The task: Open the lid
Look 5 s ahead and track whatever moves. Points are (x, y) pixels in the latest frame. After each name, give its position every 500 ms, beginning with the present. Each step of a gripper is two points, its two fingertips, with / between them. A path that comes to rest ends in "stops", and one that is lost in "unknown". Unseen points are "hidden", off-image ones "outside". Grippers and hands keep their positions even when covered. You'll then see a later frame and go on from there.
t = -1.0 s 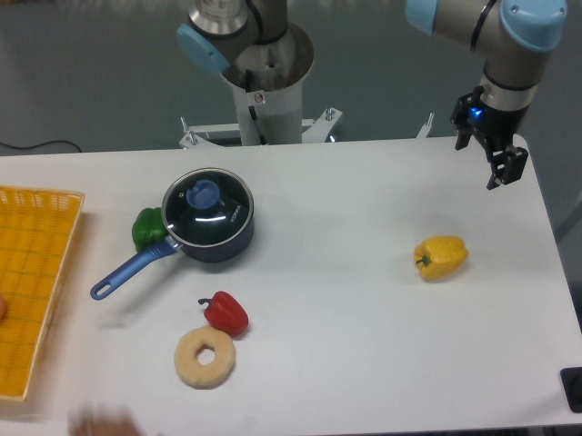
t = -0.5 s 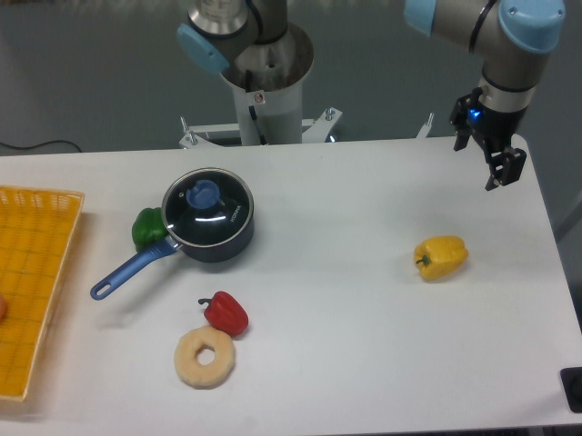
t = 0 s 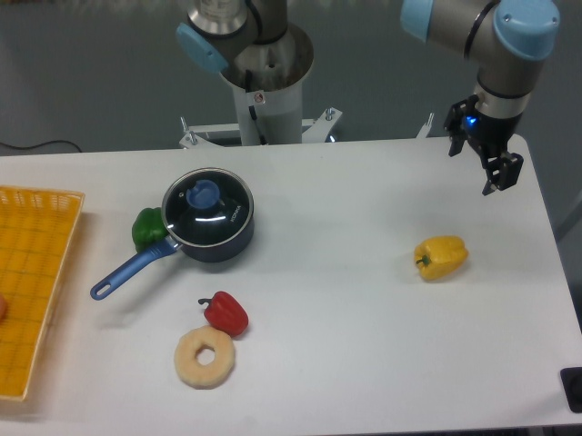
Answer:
gripper: (487, 191)/(456, 156) (465, 204)/(430, 170) (455, 220)/(418, 187) (429, 233)/(393, 199) (376, 236)/(340, 205) (322, 219)/(286, 192) (287, 221)/(250, 197) (256, 221)/(221, 196) (229, 218)/(196, 192) (220, 208)/(187, 183) (219, 205)/(187, 180)

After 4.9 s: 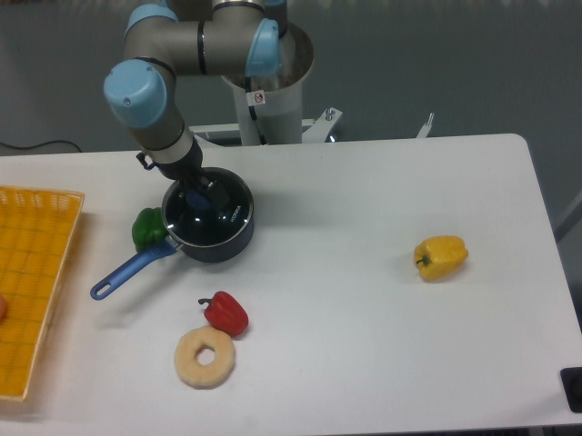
glass lid with blue knob: (207, 206) (207, 206) (207, 206) (207, 206) (207, 205) (204, 204) (205, 205) (220, 212) (247, 219) (280, 225) (306, 230)
gripper: (219, 205)/(186, 180) (221, 206)/(189, 181) (220, 207)/(188, 183) (216, 208)/(183, 183) (217, 208)/(184, 183) (211, 205)/(193, 191) (212, 207)/(195, 194) (223, 210)/(205, 196) (264, 219)/(245, 205) (298, 222)/(278, 208) (320, 233)/(300, 217)

